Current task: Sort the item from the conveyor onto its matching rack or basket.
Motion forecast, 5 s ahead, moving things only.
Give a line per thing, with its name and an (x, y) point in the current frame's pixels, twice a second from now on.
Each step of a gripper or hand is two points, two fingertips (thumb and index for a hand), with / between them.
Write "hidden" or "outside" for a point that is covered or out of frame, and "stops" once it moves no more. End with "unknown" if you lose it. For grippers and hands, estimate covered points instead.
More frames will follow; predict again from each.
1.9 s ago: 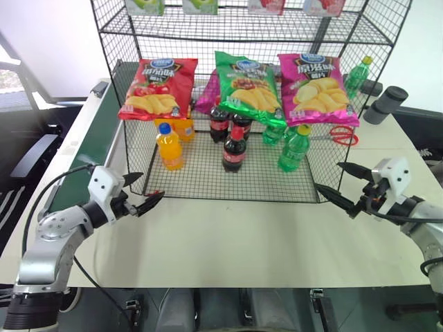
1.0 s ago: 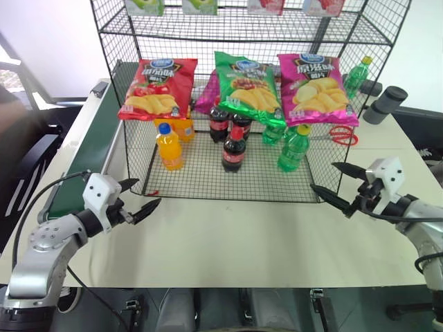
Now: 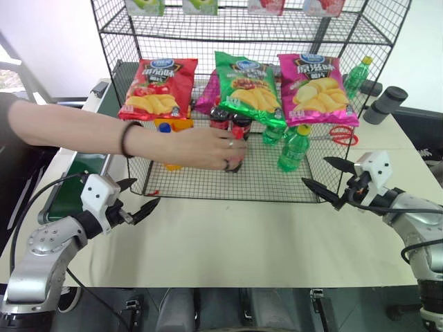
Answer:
cola bottle with red cap: (235, 149) (225, 149) (191, 135) (147, 94) (113, 65) (109, 71) (105, 77) (99, 88) (94, 98) (87, 110) (79, 124)
left gripper: (137, 179)/(161, 197) (139, 175)/(163, 194) (120, 171)/(147, 186) (88, 166)/(120, 174) (51, 164)/(89, 163) (55, 167)/(91, 163) (51, 167)/(87, 161) (60, 168)/(95, 163) (64, 171)/(99, 166) (62, 169)/(97, 164) (61, 168)/(96, 163)
right gripper: (323, 158)/(301, 178) (319, 162)/(298, 182) (307, 163)/(286, 183) (291, 163)/(271, 182) (273, 159)/(255, 178) (261, 157)/(242, 176) (253, 157)/(234, 178) (247, 163)/(229, 185) (240, 166)/(224, 190) (236, 167)/(221, 192) (234, 167)/(219, 193)
human hand: (233, 137)/(244, 140) (220, 132)/(232, 136) (181, 112)/(193, 111) (132, 71)/(144, 66) (96, 43)/(107, 37) (19, 51)/(36, 50) outside outside outside outside outside

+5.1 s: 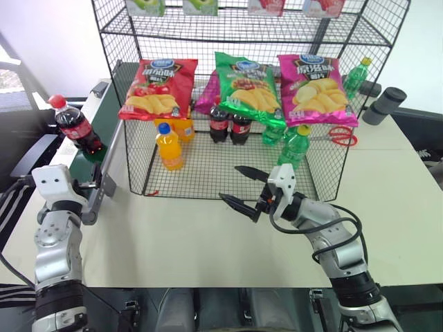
cola bottle with red cap: (78, 127) (68, 145) (59, 161) (75, 161) (122, 147) (196, 182) (210, 192) (209, 193) (220, 174) (233, 153) (235, 152)
left gripper: (61, 167)/(96, 163) (54, 166)/(92, 160) (48, 166)/(86, 161) (68, 160)/(99, 160) (125, 149)/(153, 160) (197, 181)/(216, 202) (210, 188)/(223, 216) (210, 180)/(226, 216) (188, 176)/(206, 206) (162, 174)/(183, 196) (163, 173)/(185, 195)
right gripper: (234, 167)/(219, 193) (233, 168)/(217, 194) (232, 169)/(217, 195) (234, 166)/(219, 191) (238, 158)/(225, 182) (220, 164)/(210, 190) (212, 176)/(203, 203) (210, 181)/(203, 201) (224, 163)/(212, 180) (242, 144)/(223, 155) (244, 142)/(219, 153)

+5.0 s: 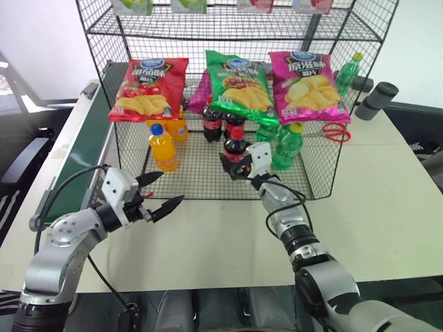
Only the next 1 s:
left gripper: (163, 173)/(185, 195) (165, 170)/(186, 193) (152, 171)/(174, 192)
right gripper: (244, 142)/(219, 153) (261, 142)/(239, 158) (314, 160)/(295, 183)

